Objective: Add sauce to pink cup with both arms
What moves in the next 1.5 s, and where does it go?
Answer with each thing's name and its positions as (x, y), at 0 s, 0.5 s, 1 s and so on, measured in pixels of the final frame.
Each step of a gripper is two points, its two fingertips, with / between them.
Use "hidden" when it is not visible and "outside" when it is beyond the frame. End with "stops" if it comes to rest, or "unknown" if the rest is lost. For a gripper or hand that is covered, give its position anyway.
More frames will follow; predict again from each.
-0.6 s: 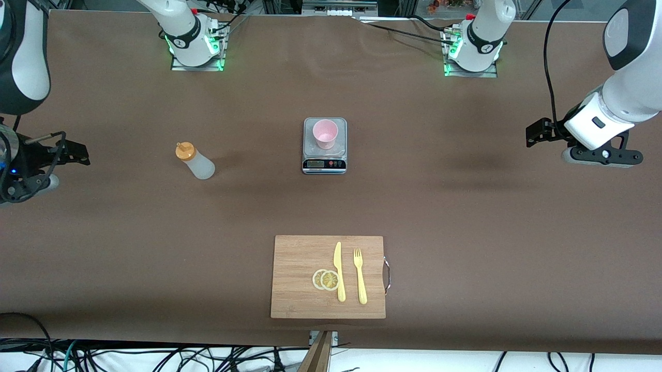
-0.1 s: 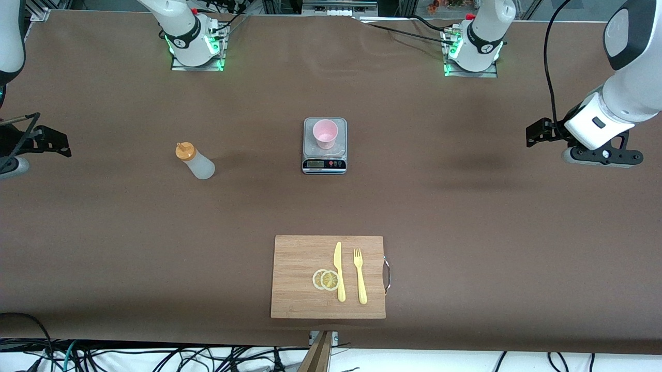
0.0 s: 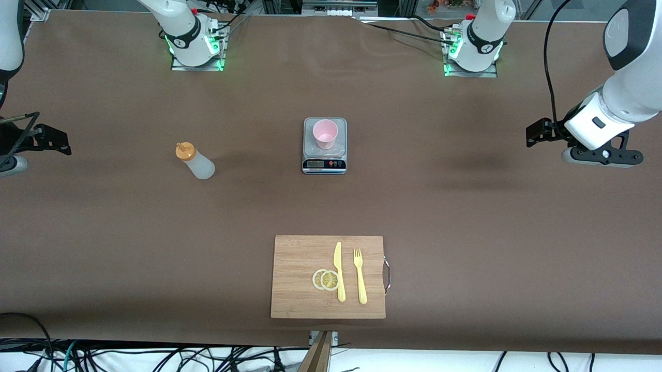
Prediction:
robot's right gripper: (24, 163)/(67, 152) (41, 142)/(83, 139) stops

